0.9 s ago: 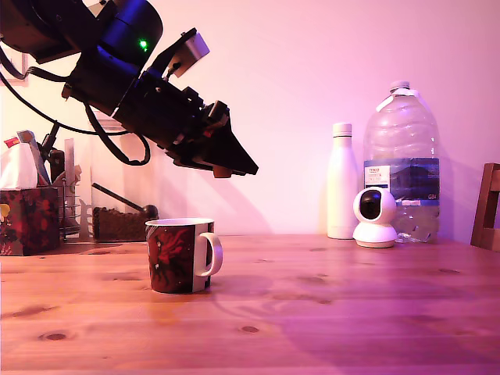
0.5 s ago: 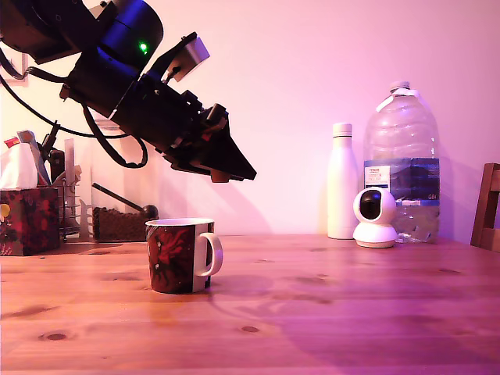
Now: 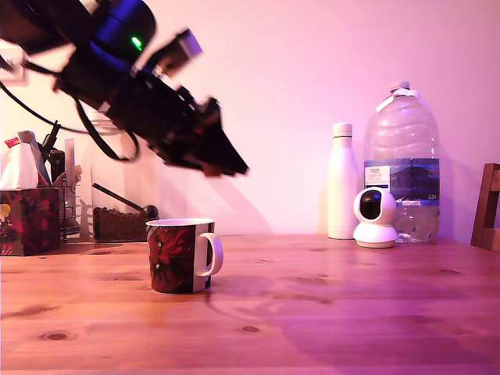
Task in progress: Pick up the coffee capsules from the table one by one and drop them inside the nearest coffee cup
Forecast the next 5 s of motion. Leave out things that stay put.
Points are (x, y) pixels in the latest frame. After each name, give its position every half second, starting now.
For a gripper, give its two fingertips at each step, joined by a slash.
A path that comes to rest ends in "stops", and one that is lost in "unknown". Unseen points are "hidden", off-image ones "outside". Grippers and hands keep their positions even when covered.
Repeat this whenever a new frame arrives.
copper coffee capsule: (212, 167) (171, 162) (144, 160) (152, 160) (171, 181) (177, 182) (177, 182) hidden hidden hidden hidden
gripper: (238, 176)/(246, 173) (202, 151)/(211, 149) (167, 162)/(176, 160) (174, 170)/(184, 167) (191, 193)/(202, 191) (195, 196)/(206, 192) (195, 196)/(206, 193) (183, 195)/(214, 189) (201, 186)/(210, 184) (188, 150)/(189, 150) (112, 124)/(112, 124)

